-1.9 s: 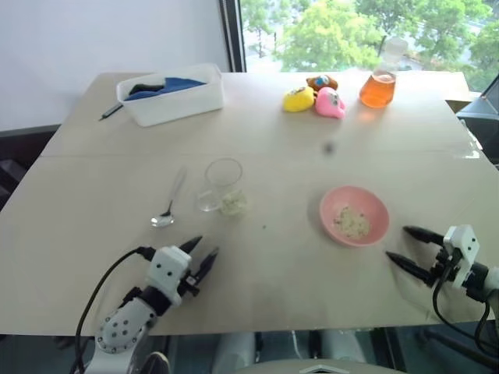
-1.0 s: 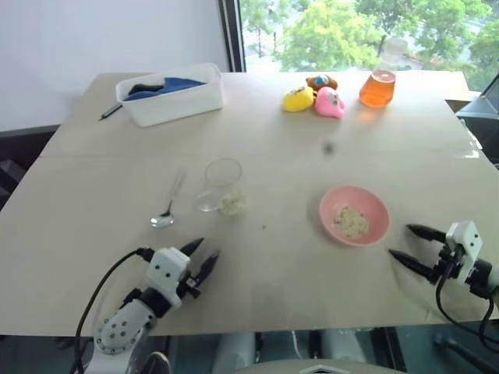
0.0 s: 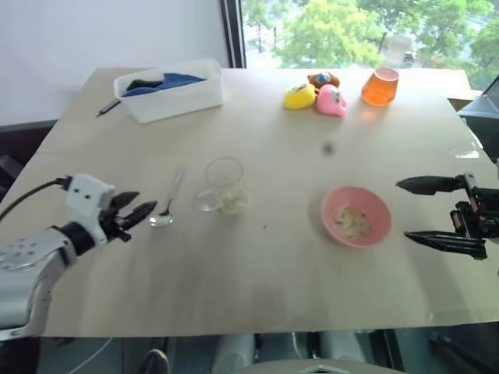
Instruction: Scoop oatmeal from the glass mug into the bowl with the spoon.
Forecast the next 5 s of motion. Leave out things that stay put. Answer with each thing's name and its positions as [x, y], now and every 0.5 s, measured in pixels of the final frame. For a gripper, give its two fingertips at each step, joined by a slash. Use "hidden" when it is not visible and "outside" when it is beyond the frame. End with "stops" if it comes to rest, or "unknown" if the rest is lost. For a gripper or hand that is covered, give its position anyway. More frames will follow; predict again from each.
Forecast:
metal spoon: [170, 203] [170, 203] [172, 199] [167, 197] [117, 122] [238, 76] [276, 63] [289, 59] [291, 59] [300, 59] [306, 63]
glass mug: [224, 189] [224, 189] [224, 189] [224, 189] [225, 185] [221, 185] [213, 187] [211, 188] stops
left gripper: [140, 192]/[157, 202] [159, 197]/[175, 204] [165, 194]/[179, 199] [165, 197]/[168, 199] [115, 125]/[119, 129] [233, 77]/[237, 80] [271, 63]/[275, 69] [283, 62]/[287, 67] [273, 50]/[291, 75] [209, 83]/[239, 109] [151, 153]/[188, 172]
right gripper: [404, 234]/[395, 184] [401, 228]/[395, 179] [400, 227]/[394, 178] [397, 219]/[393, 171] [380, 165]/[389, 126] [335, 41]/[366, 33] [314, 7]/[330, 5] [314, 7]/[322, 6] [316, 8]/[323, 6] [329, 5]/[336, 3] [338, 8]/[345, 5]

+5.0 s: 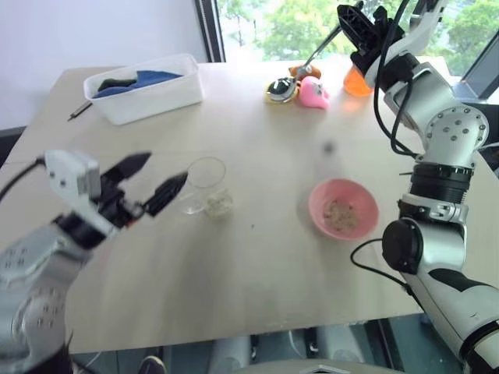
metal spoon: [306, 63] [300, 73] [299, 78] [300, 83] [300, 86] [299, 91] [300, 98] [300, 98] [287, 93] [267, 115] [259, 154]
glass mug: [208, 189] [210, 188] [211, 188] [211, 188] [210, 188] [209, 196] [214, 192] [219, 191] [229, 176] [242, 158] [252, 161]
left gripper: [151, 153]/[188, 172] [159, 184]/[197, 201] [163, 196]/[198, 209] [167, 193]/[193, 201] [174, 189]/[191, 194] [181, 184]/[189, 187] [185, 184]/[190, 187] [191, 179]/[196, 182] [202, 167]/[207, 169] [218, 143]/[222, 146] [228, 146]/[232, 149]
right gripper: [338, 8]/[345, 5] [329, 20]/[336, 17] [327, 25]/[333, 23] [327, 31]/[333, 29] [326, 34]/[332, 32] [324, 40]/[330, 38] [324, 50]/[331, 48] [324, 50]/[331, 48] [310, 38]/[317, 36] [276, 61]/[281, 58] [252, 114]/[257, 110]

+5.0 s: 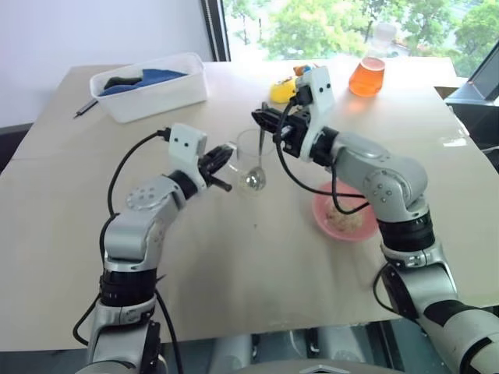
metal spoon: [259, 154] [259, 156] [272, 136] [291, 117] [301, 106] [305, 103] [306, 102] [310, 104] [349, 123] [377, 154] [390, 182]
glass mug: [252, 161] [251, 160] [257, 160] [264, 157] [268, 154] [271, 151] [274, 149] [274, 150] [276, 156] [280, 162] [283, 165]
left gripper: [228, 146]/[232, 149] [231, 141]/[235, 144] [238, 140]/[242, 143] [244, 137]/[248, 140] [247, 134]/[251, 137] [249, 132]/[253, 136] [250, 132]/[254, 136] [250, 136]/[254, 139] [255, 138]/[259, 141] [260, 141]/[264, 144] [264, 143]/[268, 146]
right gripper: [252, 114]/[257, 110] [258, 114]/[264, 111] [283, 90]/[288, 87] [308, 74]/[313, 70] [326, 62]/[332, 59] [336, 62]/[342, 60] [340, 74]/[344, 70] [345, 77]/[349, 73] [390, 99]/[394, 93] [420, 133]/[424, 127] [427, 154]/[431, 149]

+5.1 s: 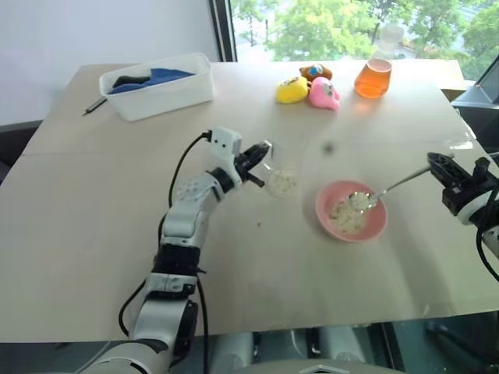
metal spoon: [391, 187] [380, 192] [377, 180] [359, 143] [342, 107] [308, 111] [284, 166] [278, 167] [277, 168] [271, 171] [273, 171]
glass mug: [284, 166] [285, 165] [283, 164] [283, 164] [282, 164] [288, 166] [281, 170] [274, 170] [273, 171] [268, 174] [270, 174]
left gripper: [265, 143]/[269, 146] [266, 143]/[270, 146] [264, 144]/[267, 147] [264, 144]/[267, 147] [264, 144]/[267, 147] [267, 146]/[271, 149] [262, 150]/[266, 153] [252, 151]/[256, 154] [250, 152]/[254, 155] [249, 153]/[253, 165] [235, 168]/[243, 174]
right gripper: [427, 157]/[431, 153] [393, 152]/[398, 149] [376, 137]/[380, 133] [370, 94]/[376, 90] [365, 50]/[371, 46] [324, 59]/[330, 56] [306, 78]/[313, 73] [335, 58]/[343, 54] [337, 58]/[345, 54] [336, 57]/[344, 53] [357, 101]/[364, 98]

